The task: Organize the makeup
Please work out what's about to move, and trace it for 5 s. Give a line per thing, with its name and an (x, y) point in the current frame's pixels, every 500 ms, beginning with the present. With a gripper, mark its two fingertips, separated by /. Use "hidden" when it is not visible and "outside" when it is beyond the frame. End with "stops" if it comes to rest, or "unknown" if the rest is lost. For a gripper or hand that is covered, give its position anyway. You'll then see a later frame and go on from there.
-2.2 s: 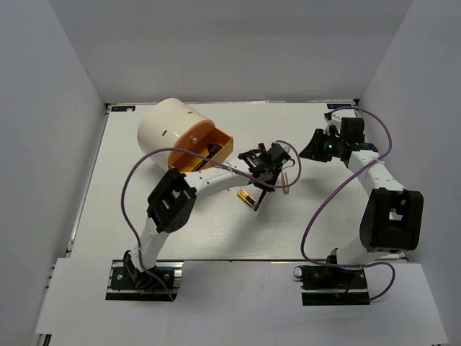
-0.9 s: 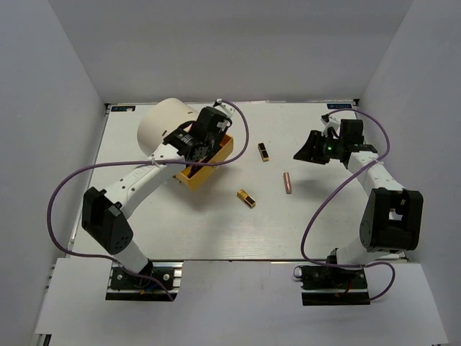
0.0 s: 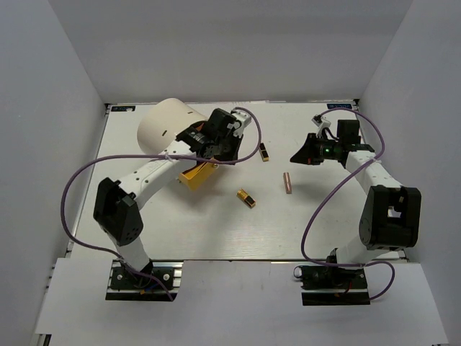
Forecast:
yellow drawer: (203, 160) (200, 158) (190, 153) (189, 152) (188, 151) hidden hidden hidden (187, 151) stops
robot's left gripper: (236, 160)/(236, 160) (218, 159)/(218, 159) (207, 153)/(207, 153) (203, 150)/(204, 150) (202, 154)/(202, 154) (194, 159)/(194, 159) (180, 164)/(185, 166) (190, 163)/(190, 163) (176, 153)/(189, 153) (162, 166)/(175, 164) (161, 167)/(175, 165)
robot's right gripper: (291, 160)/(291, 160) (290, 160)/(290, 160) (290, 161)/(290, 161) (290, 161)/(290, 161) (290, 161)/(290, 161) (290, 161)/(290, 161) (290, 161)/(290, 161) (287, 162)/(287, 162) (236, 162)/(241, 159) (195, 162)/(201, 164) (194, 161)/(199, 163)

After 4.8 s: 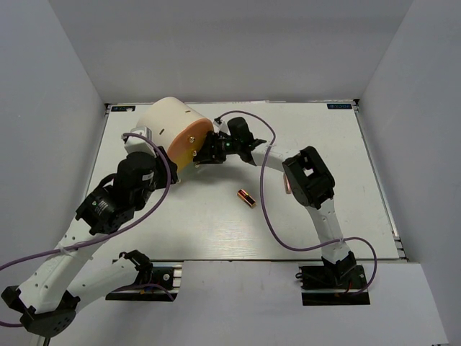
grey-green drawer: (190, 163) (190, 163) (191, 163) (193, 164) (202, 165) (206, 165) stops
gold and black lipstick: (246, 198) (246, 198) (246, 198) (246, 198) (246, 198) (246, 198) (246, 198) (246, 198) (246, 197) (235, 175) hidden
robot's left gripper: (161, 167)/(175, 165) (161, 167)/(175, 164) (160, 168)/(174, 165) (162, 168)/(175, 165) (171, 168)/(184, 165) (184, 163)/(195, 162) (205, 159)/(205, 159) (203, 163)/(211, 163) (201, 166)/(209, 165) (194, 166)/(202, 165) (184, 167)/(192, 166)
robot's right gripper: (194, 160)/(199, 162) (196, 167)/(201, 169) (194, 165)/(200, 168) (195, 167)/(197, 168) (214, 174)/(216, 175) (213, 172)/(221, 173) (242, 181)/(248, 177) (246, 201)/(255, 192) (248, 201)/(250, 199) (238, 177)/(239, 173) (225, 154)/(225, 148)

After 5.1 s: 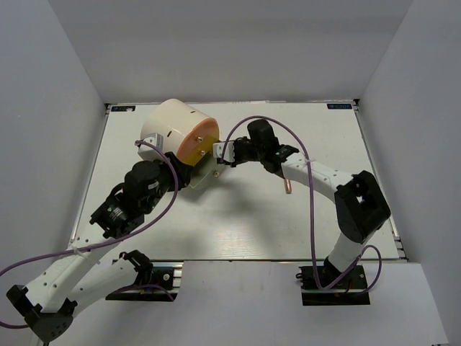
gold and black lipstick: hidden (211, 162) (204, 169) hidden hidden hidden hidden hidden (199, 169) stops
black lipstick with gold end: hidden hidden hidden (263, 151) (263, 151) (263, 151) (261, 151) (248, 151) (225, 154) (212, 159) (207, 161)
robot's left gripper: (184, 168)/(192, 167) (184, 168)/(192, 167) (190, 167)/(201, 166) (232, 156)/(248, 156) (253, 152)/(267, 150) (250, 152)/(252, 152) (221, 152)/(229, 151) (201, 158)/(209, 156) (187, 162)/(194, 160) (184, 166)/(192, 163) (183, 166)/(190, 164)
robot's right gripper: (223, 152)/(222, 147) (218, 160)/(216, 155) (217, 156)/(216, 153) (262, 132)/(262, 132) (269, 150)/(283, 147) (260, 154)/(271, 152) (259, 156)/(265, 154) (249, 153)/(251, 150) (228, 155)/(227, 150) (219, 159)/(216, 153) (222, 151)/(222, 151)

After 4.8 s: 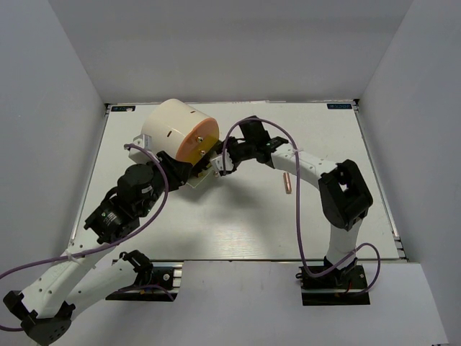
rose-gold lipstick tube: (287, 183) (287, 183) (287, 183) (289, 181) (260, 166) (232, 154) (213, 155) (206, 166) stops
robot's right gripper: (217, 159)/(213, 150) (250, 130)/(250, 130) (279, 184)/(294, 183) (286, 182)/(291, 181) (263, 172)/(264, 170) (229, 155)/(229, 152) (213, 157)/(211, 153) (214, 147)/(214, 147) (229, 155)/(229, 155) (224, 172)/(224, 172) (212, 162)/(212, 162)

